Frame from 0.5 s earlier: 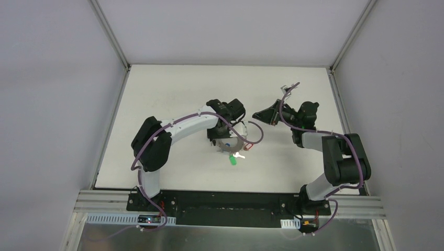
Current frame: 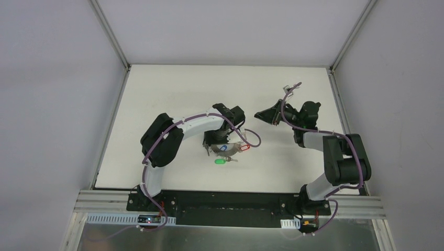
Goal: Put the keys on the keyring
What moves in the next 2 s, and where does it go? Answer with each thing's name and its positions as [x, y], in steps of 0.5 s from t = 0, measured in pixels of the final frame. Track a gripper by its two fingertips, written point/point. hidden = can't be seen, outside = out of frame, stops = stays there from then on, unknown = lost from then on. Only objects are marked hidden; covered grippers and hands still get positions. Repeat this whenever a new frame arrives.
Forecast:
robot's left gripper: [205, 144]/[205, 145] [199, 137]/[201, 146] [174, 113]/[188, 128] [153, 108]/[174, 116] [148, 113]/[171, 118]
robot's right gripper: [255, 114]/[255, 114] [263, 110]/[266, 108] [272, 105]/[283, 100] [279, 105]/[294, 102] [279, 112]/[295, 107]

